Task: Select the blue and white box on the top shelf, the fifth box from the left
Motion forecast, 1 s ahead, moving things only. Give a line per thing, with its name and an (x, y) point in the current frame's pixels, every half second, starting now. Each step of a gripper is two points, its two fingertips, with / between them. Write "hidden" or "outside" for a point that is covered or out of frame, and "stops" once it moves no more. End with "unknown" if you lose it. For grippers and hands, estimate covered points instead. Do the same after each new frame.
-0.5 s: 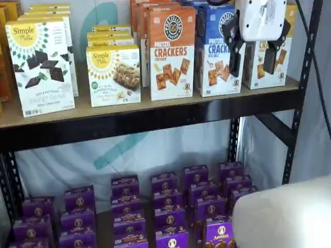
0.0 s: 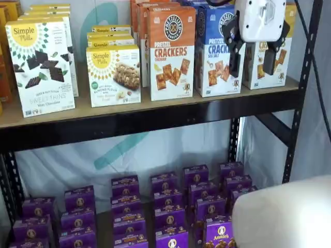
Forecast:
robot gripper: (235, 76)/(269, 74) (229, 63)/(262, 58) (220, 50)/(251, 44)

